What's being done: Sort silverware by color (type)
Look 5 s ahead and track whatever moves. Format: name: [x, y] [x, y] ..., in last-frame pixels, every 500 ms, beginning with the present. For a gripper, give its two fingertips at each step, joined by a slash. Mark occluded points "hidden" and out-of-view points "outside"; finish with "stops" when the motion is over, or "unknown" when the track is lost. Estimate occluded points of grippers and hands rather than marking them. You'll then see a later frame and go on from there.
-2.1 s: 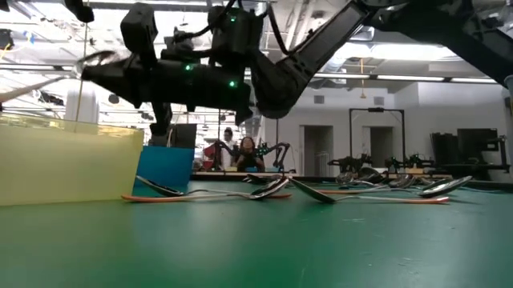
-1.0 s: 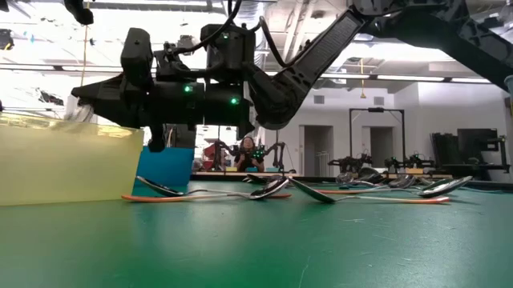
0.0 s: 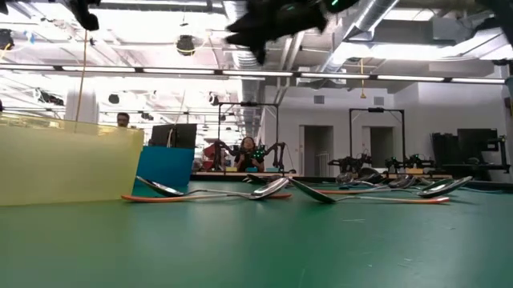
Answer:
robot's left gripper: outside outside [155, 16]/[155, 9] [157, 25]/[158, 18] stops
robot's right gripper: [227, 29]/[227, 40] [334, 15]/[333, 25] [404, 31]/[403, 39] [402, 90]/[418, 97] [401, 145]/[419, 145] [394, 161]/[408, 160] [394, 180]/[410, 182] [402, 183]/[406, 183] [397, 173]/[398, 173] [372, 125]/[373, 125] [372, 51]/[372, 51]

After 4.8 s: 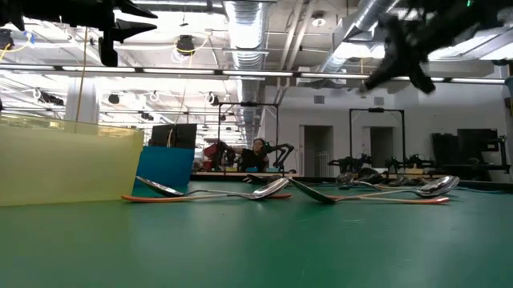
robot's left gripper: [158, 28]/[159, 21] [158, 30]/[159, 23] [158, 40]/[159, 33] [154, 50]/[156, 44] [154, 52]/[156, 46] [154, 53]/[156, 47] [153, 59]/[156, 53] [157, 50]/[159, 43] [159, 43]/[160, 36] [161, 36]/[161, 29] [168, 19]/[168, 12]
robot's right gripper: [365, 82]/[366, 82] [408, 33]/[408, 34] outside outside outside outside outside outside [401, 8]/[404, 29] [353, 58]/[362, 71] [327, 58]/[335, 67]

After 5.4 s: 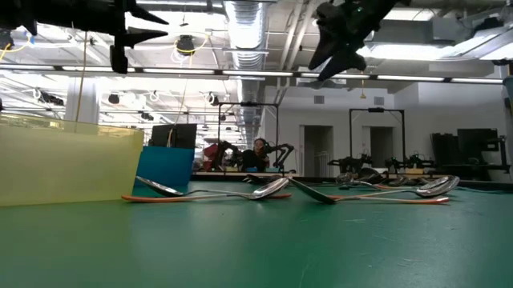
metal spoon with colored handle: [412, 186] [412, 186] [412, 186] [412, 186] [412, 186] [413, 186] [414, 184] [368, 143] [322, 103] [262, 67] [180, 37]
robot's left gripper: [168, 32]/[169, 25] [168, 32]/[169, 25] [170, 36]/[170, 29] [170, 37]/[171, 30] [169, 41]/[170, 34] [168, 46]/[169, 39] [167, 49]/[169, 43] [167, 51]/[169, 45] [166, 52]/[168, 46] [167, 50]/[169, 44] [170, 45]/[171, 38]
robot's right gripper: [308, 69]/[317, 80] [377, 105]/[383, 111] [407, 138]/[427, 138] [407, 172]/[425, 171] [410, 187]/[429, 186] [420, 194]/[429, 193] [418, 188]/[418, 188] [386, 165]/[386, 165] [332, 120]/[332, 120] [256, 50]/[256, 50] [179, 13]/[179, 13]

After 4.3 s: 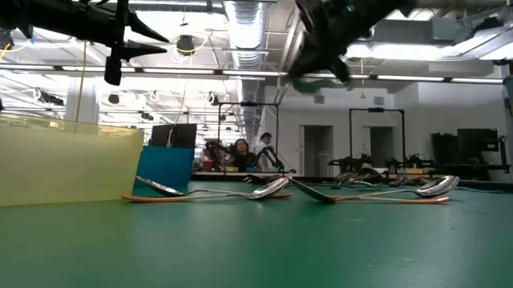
metal spoon with colored handle: [295, 78] [213, 49] [131, 19] [68, 56] [48, 81] [50, 88] [51, 104] [54, 122] [56, 132] [59, 136] hidden
robot's left gripper: [167, 51]/[169, 44] [168, 48]/[170, 41] [169, 50]/[170, 43] [166, 64]/[167, 57] [165, 65]/[167, 58] [165, 66]/[167, 59] stops
robot's right gripper: [282, 78]/[282, 78] [214, 32]/[214, 32] [126, 8]/[126, 8] [47, 37]/[47, 37] [49, 74]/[49, 74] [52, 83]/[52, 83] [57, 93]/[57, 93] [55, 123]/[55, 123] [64, 136]/[64, 136] [69, 140]/[69, 140] [66, 141]/[66, 139]

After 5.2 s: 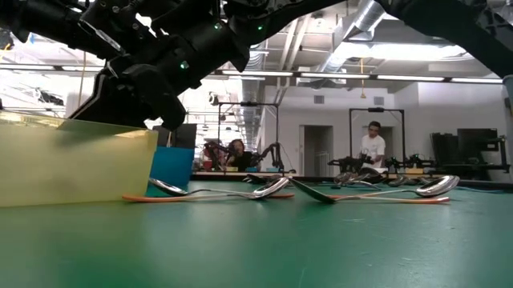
robot's left gripper: [164, 69]/[166, 62] [166, 54]/[168, 47] [162, 33]/[163, 25] [172, 5]/outside [181, 22]/outside [186, 37]/[185, 15] [188, 46]/[188, 26] [187, 49]/[189, 29] [219, 84]/[227, 72] [260, 112]/[266, 108] [261, 155]/[265, 154]
robot's right gripper: [62, 141]/[62, 137] [135, 32]/[135, 34] [247, 44]/[248, 46] [282, 101]/[286, 104] [275, 152]/[280, 153] [280, 171]/[284, 171] [285, 174]/[288, 173] [283, 176]/[285, 175] [294, 98]/[298, 101] [315, 28]/[320, 36] [327, 25]/[330, 34]

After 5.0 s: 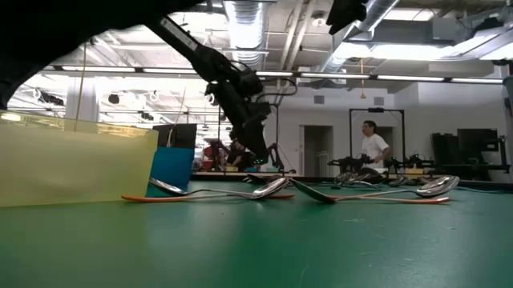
robot's left gripper: [261, 155]/[265, 154] [264, 161]/[267, 162] [270, 155]/[272, 153] [266, 155]/[267, 156] [263, 124]/[263, 124] [224, 4]/[224, 4] outside outside stops
robot's right gripper: [327, 25]/[330, 34] [328, 25]/[332, 33] [329, 24]/[332, 33] [334, 26]/[337, 35] [315, 49]/[319, 53] [264, 112]/[265, 112] [260, 162]/[260, 162] [285, 187]/[285, 187] [275, 150]/[275, 150] [279, 168]/[279, 168] [289, 182]/[289, 182]

